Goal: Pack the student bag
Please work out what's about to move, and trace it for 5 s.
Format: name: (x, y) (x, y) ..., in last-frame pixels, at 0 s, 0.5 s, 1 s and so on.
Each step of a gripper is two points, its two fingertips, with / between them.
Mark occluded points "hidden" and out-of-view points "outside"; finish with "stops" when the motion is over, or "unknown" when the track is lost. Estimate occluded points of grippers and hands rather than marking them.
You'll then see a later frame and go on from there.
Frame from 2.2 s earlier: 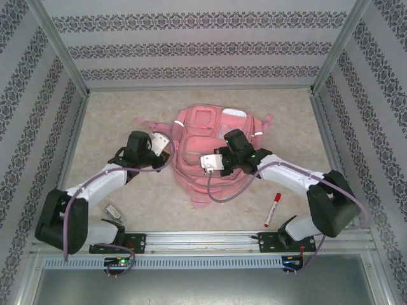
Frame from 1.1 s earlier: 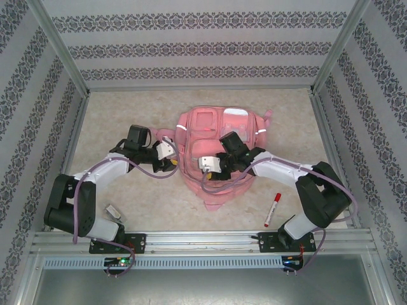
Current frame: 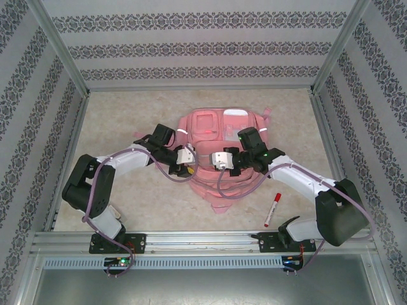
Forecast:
pink backpack: (221, 154) (221, 154) (222, 154) (221, 154) (219, 152) (210, 150) (194, 147) (193, 147) (193, 147) (194, 146) (195, 144)
red and white marker: (273, 210) (273, 210) (273, 210) (273, 210) (273, 210) (273, 210) (273, 210) (273, 210) (272, 210) (265, 199) (252, 181)
robot's left gripper: (196, 163)/(195, 173) (196, 165)/(196, 165) (188, 155)/(188, 155) (183, 151)/(184, 156) (193, 127)/(197, 143) (190, 131)/(198, 141) (179, 142)/(186, 156) (201, 154)/(206, 171) (196, 158)/(204, 172) (201, 164)/(202, 164) (203, 156)/(203, 157)
robot's right gripper: (213, 166)/(213, 166) (214, 166)/(214, 166) (213, 170)/(213, 170) (209, 174)/(212, 155) (244, 151)/(256, 156) (234, 155)/(238, 155) (214, 136)/(223, 135) (259, 155)/(272, 162) (265, 197)/(277, 207) (262, 200)/(264, 202) (254, 175)/(255, 175)

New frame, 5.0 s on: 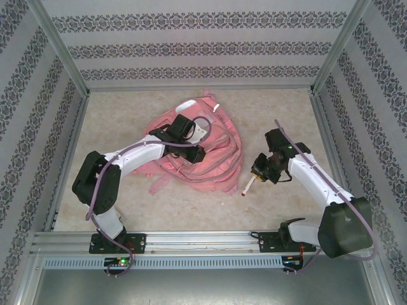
pink backpack: (195, 144) (196, 144) (197, 144) (199, 142) (202, 139) (204, 136) (202, 131) (197, 126) (193, 125) stops
red and white marker: (252, 181) (234, 165) (217, 148) hidden hidden hidden hidden hidden hidden hidden hidden
robot's left gripper: (203, 157)/(204, 157) (205, 155)/(205, 155) (200, 141)/(201, 141) (201, 136)/(201, 136) (221, 142)/(221, 142) (209, 132)/(209, 132) (185, 120)/(185, 120) (178, 118)/(182, 119) (175, 127)/(181, 129) (163, 128)/(171, 131) (112, 144)/(138, 140)
robot's right gripper: (254, 175)/(255, 176) (231, 152)/(232, 152) (218, 142)/(218, 142) (212, 132)/(217, 143) (254, 145)/(263, 156) (232, 139)/(239, 145) (201, 134)/(208, 137) (257, 137)/(270, 147) (278, 159)/(295, 175) (280, 162)/(297, 178) (254, 163)/(273, 173)

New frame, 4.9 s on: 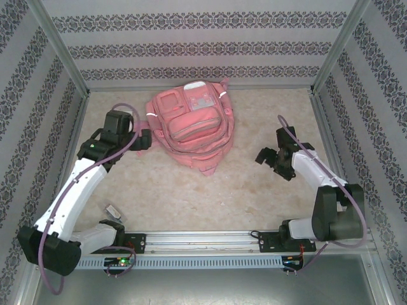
small white eraser: (114, 213) (114, 213) (114, 213) (124, 208) (142, 200) (160, 193) (152, 187) (145, 182) hidden hidden (252, 140)
robot's left gripper: (120, 136)/(146, 135) (95, 195)/(115, 179) (102, 215)/(119, 197) (119, 219)/(126, 208) (129, 203)/(134, 196) (155, 199)/(163, 193) (124, 184)/(137, 168) (101, 184)/(118, 168) (105, 176)/(123, 161) (135, 142)/(155, 138) (185, 136)/(198, 153)
robot's right gripper: (261, 162)/(279, 173) (230, 166)/(249, 168) (231, 165)/(251, 167) (230, 160)/(250, 161) (227, 157)/(246, 160) (220, 158)/(239, 160) (181, 181)/(195, 169) (152, 199)/(160, 181) (156, 198)/(160, 186) (187, 174)/(193, 166) (248, 152)/(258, 151)

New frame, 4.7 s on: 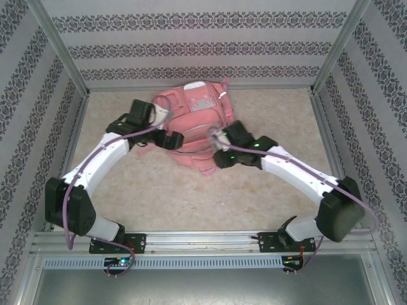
pink backpack: (191, 125) (191, 125) (191, 125) (198, 129) (204, 132) (209, 135) (209, 135) (209, 134) (201, 136) (192, 139) (195, 138)
robot's left gripper: (163, 134)/(181, 141) (184, 129)/(196, 143) (192, 132)/(192, 132) (213, 126)/(213, 126) (216, 126)/(216, 127) (206, 125)/(223, 136) (179, 121)/(192, 135) (182, 134)/(194, 145) (184, 145)/(193, 161) (197, 149)/(198, 159) (205, 155)/(205, 156)
robot's right gripper: (217, 159)/(226, 154) (247, 154)/(257, 154) (241, 154)/(250, 155) (220, 142)/(226, 148) (216, 136)/(225, 147) (234, 145)/(245, 152) (234, 146)/(243, 151) (230, 143)/(234, 145) (217, 131)/(223, 133) (232, 147)/(238, 149) (214, 160)/(221, 161)

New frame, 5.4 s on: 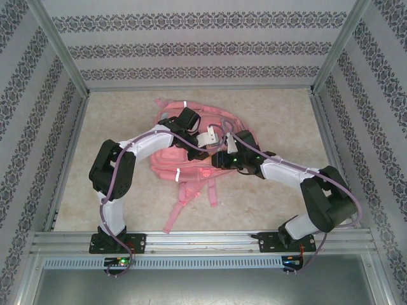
pink backpack: (198, 142) (197, 142) (193, 134) (199, 119) (199, 119) (201, 120) (203, 123) (206, 124) (203, 127) (199, 131) (196, 133)
robot's left gripper: (209, 156)/(209, 157) (206, 155)/(206, 155) (193, 141)/(194, 145) (174, 126)/(183, 134) (177, 134)/(188, 127) (188, 134)/(188, 134) (195, 133)/(195, 132) (200, 134)/(200, 134) (198, 134)/(199, 134) (194, 136)/(194, 136) (172, 143)/(172, 143)
robot's right gripper: (211, 161)/(216, 161) (226, 156)/(226, 156) (226, 154)/(226, 154) (209, 165)/(211, 165) (202, 152)/(207, 152) (200, 150)/(206, 151) (195, 143)/(203, 145) (205, 142)/(211, 144) (210, 144)/(211, 144) (220, 145)/(220, 145) (227, 148)/(227, 148)

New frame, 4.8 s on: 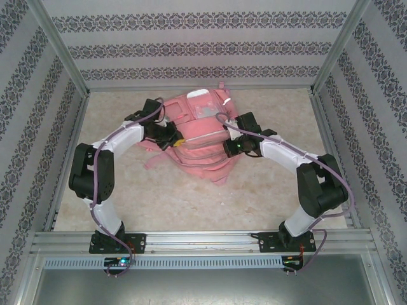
robot's left gripper: (183, 142)/(183, 141) (163, 132)/(165, 130) (154, 151)/(161, 146) (169, 146)/(175, 139) (170, 150)/(178, 141) (172, 142)/(172, 142) (166, 144)/(166, 144) (145, 123)/(164, 115) (117, 147)/(140, 148) (116, 145)/(139, 146) (123, 143)/(145, 145)
robot's right gripper: (227, 148)/(227, 148) (215, 151)/(215, 151) (204, 159)/(206, 158) (203, 161)/(204, 161) (202, 161)/(202, 161) (205, 158)/(205, 158) (213, 149)/(214, 149) (238, 129)/(260, 122) (262, 146)/(286, 144) (265, 143)/(287, 144) (266, 138)/(288, 140)

